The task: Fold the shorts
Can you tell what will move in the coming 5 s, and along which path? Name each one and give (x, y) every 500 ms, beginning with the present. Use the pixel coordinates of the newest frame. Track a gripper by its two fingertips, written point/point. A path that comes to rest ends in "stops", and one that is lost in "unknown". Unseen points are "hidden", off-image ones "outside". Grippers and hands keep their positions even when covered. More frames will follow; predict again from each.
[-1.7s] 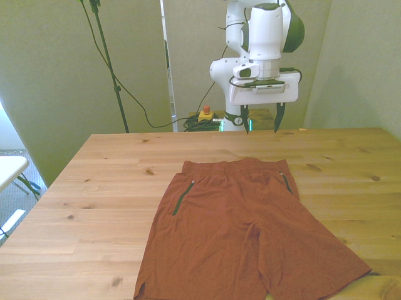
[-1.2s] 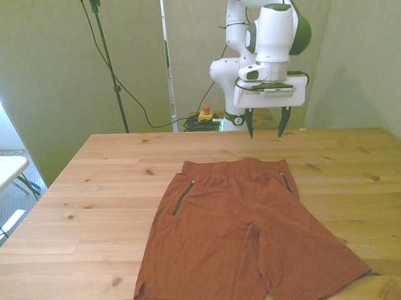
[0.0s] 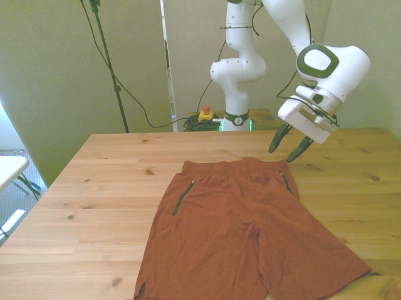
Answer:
rust-orange shorts: (239, 238) (239, 238) (239, 238) (239, 238) (236, 235) (234, 233) (228, 231) (221, 231) (216, 230) stops
gripper: (272, 151)/(288, 159) (267, 158)/(283, 166) (269, 162)/(282, 167) (274, 165)/(281, 167) (280, 158)/(280, 158) (254, 133)/(254, 133) (216, 135)/(216, 135) (190, 150)/(190, 150) (183, 161)/(186, 162) (189, 135)/(207, 142) (274, 176)/(292, 183)

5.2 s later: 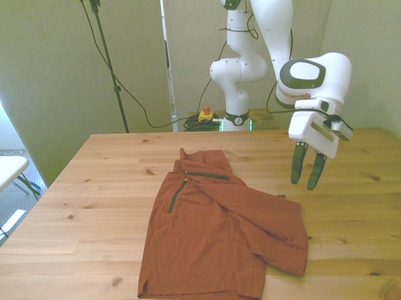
gripper: (296, 181)/(311, 187) (298, 186)/(311, 191) (288, 188)/(303, 194) (307, 174)/(321, 185) (284, 191)/(299, 199) (274, 204)/(291, 212) (273, 209)/(291, 217) (279, 209)/(296, 216) (280, 210)/(298, 217) (282, 222)/(292, 225) (287, 229)/(289, 230)

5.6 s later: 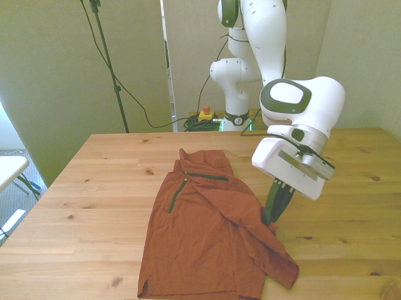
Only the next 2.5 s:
rust-orange shorts: (209, 232) (205, 234) (201, 235) (194, 236) stops
gripper: (267, 223)/(267, 223) (214, 216)/(214, 216) (175, 212)/(175, 212) (131, 220)/(131, 220) (127, 225)/(128, 226) (206, 170)/(224, 174)

